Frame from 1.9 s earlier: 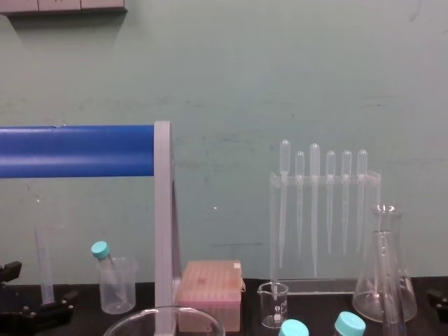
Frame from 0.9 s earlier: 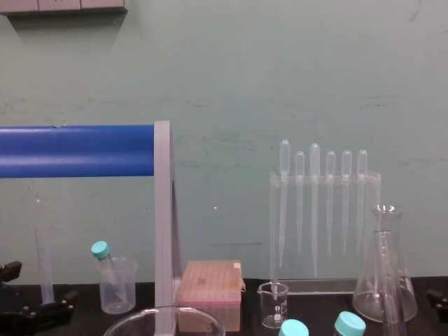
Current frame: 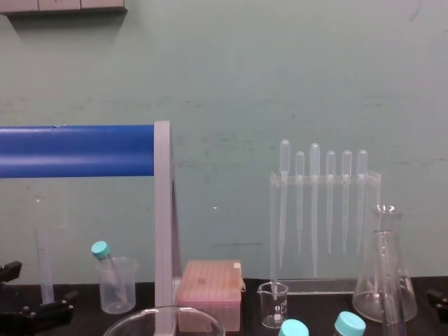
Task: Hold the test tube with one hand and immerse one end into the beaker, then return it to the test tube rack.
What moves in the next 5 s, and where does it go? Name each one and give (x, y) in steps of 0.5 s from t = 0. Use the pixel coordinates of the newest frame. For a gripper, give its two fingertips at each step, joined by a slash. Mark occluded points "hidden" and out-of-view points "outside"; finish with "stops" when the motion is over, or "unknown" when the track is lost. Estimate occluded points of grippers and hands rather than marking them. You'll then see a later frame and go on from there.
right gripper: (430, 297)/(447, 280) (433, 270)/(447, 253) (436, 243)/(447, 227) (436, 210)/(447, 195) (418, 173)/(442, 159) (381, 211)/(413, 194) (354, 242)/(390, 224) (350, 262)/(388, 244) (357, 270)/(395, 253) (360, 267)/(389, 254) (364, 265)/(384, 254)

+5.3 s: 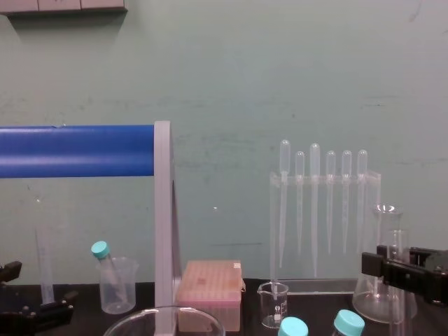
glass test tube: (400, 321) (402, 314) (404, 307) (399, 279) (392, 246) (386, 236) (384, 236) (384, 235) (384, 235) (351, 204) (285, 168)
right gripper: (366, 263)/(381, 255) (368, 254)/(381, 247) (369, 245)/(381, 239) (366, 215)/(378, 209) (362, 178)/(374, 174) (357, 168)/(369, 164) (355, 170)/(367, 165) (356, 169)/(367, 165) (356, 169)/(367, 165) (326, 138)/(337, 134) (262, 97)/(272, 95)

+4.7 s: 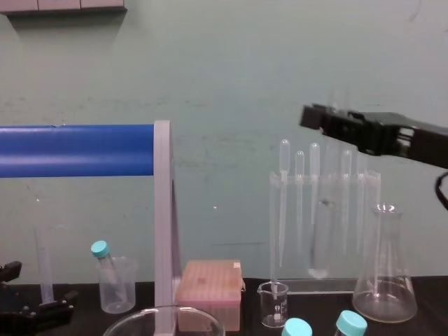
glass test tube: (329, 183) (256, 158) (203, 163) (175, 199) (168, 247) (171, 279) (172, 293) (171, 297) (169, 301) stops
right gripper: (306, 117)/(316, 114) (232, 84)/(242, 82) (174, 80)/(183, 79) (140, 115)/(150, 113) (131, 169)/(140, 166) (131, 205)/(140, 199) (131, 222)/(139, 215) (130, 227)/(138, 219) (129, 232)/(137, 224) stops

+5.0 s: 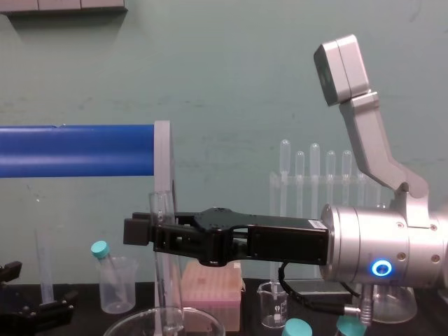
glass test tube: (169, 301) (169, 301) (169, 301) (169, 301) (169, 301) (169, 301) (169, 301) (169, 301) (169, 301) (169, 301) (168, 277)
right gripper: (129, 232)/(137, 224) (129, 232)/(137, 224) (129, 232)/(137, 224) (129, 232)/(137, 224) (129, 232)/(137, 224) (129, 232)/(137, 224) (129, 232)/(137, 224) (129, 232)/(137, 224) (129, 232)/(137, 224) (129, 232)/(137, 224) (130, 204)/(139, 198)

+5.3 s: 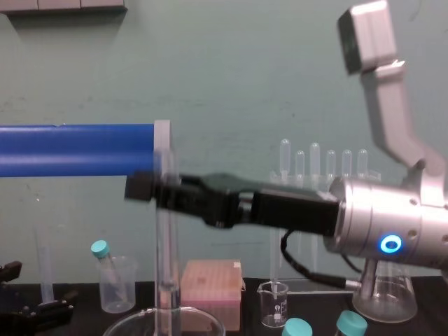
glass test tube: (167, 263) (242, 127) (354, 125) (431, 153) (424, 183) (416, 214) (409, 245) (408, 256) (405, 270) (398, 287) (392, 305)
right gripper: (130, 188)/(139, 183) (221, 46)/(230, 45) (330, 48)/(341, 46) (405, 75)/(415, 74) (395, 107)/(406, 105) (385, 140)/(396, 137) (375, 172)/(386, 169) (373, 186)/(384, 182) (370, 198)/(381, 194) (361, 222)/(371, 216) (351, 245)/(361, 237)

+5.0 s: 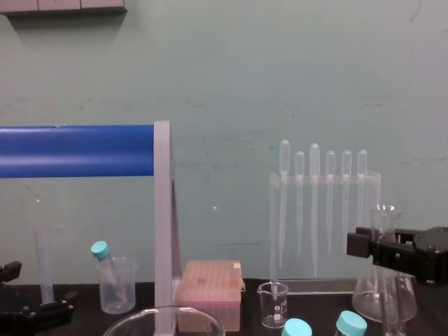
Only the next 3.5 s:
glass test tube: (392, 305) (390, 311) (390, 318) (390, 323) stops
right gripper: (351, 245)/(361, 237) (350, 250)/(359, 243) (345, 252)/(360, 241) (340, 255)/(364, 238) (366, 206)/(401, 188) (393, 199)/(436, 184) (394, 273)/(440, 259) (397, 286)/(444, 272)

